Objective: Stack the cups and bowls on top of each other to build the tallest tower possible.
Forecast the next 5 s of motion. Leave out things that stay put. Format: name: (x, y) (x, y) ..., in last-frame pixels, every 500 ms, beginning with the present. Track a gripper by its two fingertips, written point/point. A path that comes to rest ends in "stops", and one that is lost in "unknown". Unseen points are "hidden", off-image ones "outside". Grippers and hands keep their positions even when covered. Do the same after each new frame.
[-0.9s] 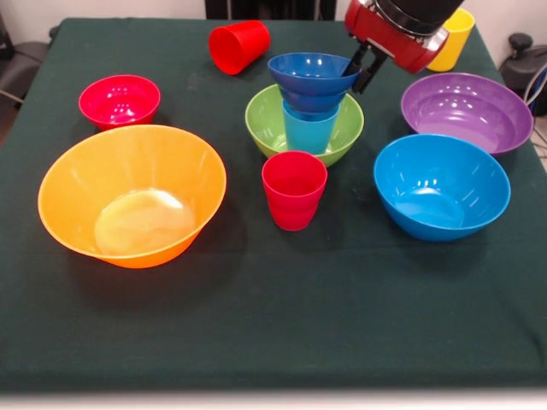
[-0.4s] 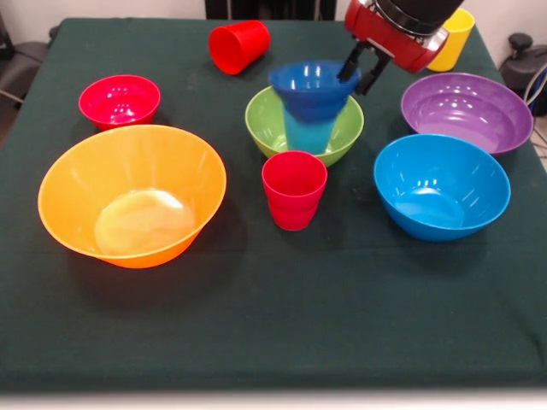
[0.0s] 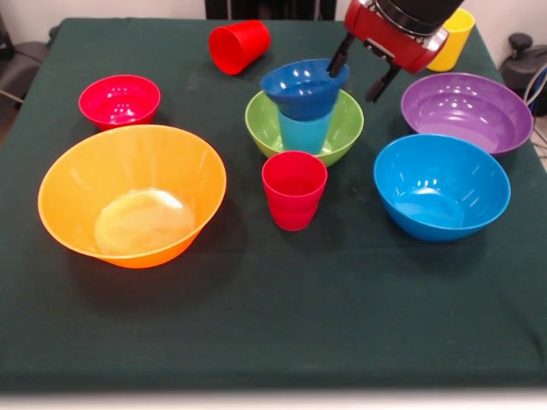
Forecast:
red gripper with black fingers: (331, 74)/(370, 100) (331, 74)/(370, 100) (331, 74)/(370, 100) (331, 74)/(370, 100) (331, 74)/(371, 100) (335, 57)/(376, 83) outside outside outside outside (217, 59)/(263, 79)

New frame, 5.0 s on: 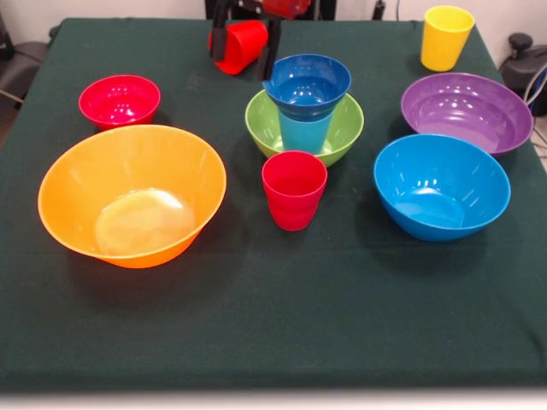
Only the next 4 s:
red gripper with black fingers: (217, 59)/(263, 79) (237, 85)/(279, 102) (243, 89)/(284, 104) (244, 97)/(285, 112) (246, 103)/(287, 117) (250, 105)/(291, 118) (261, 99)/(302, 112) (265, 109)/(306, 121) (266, 109)/(308, 121)

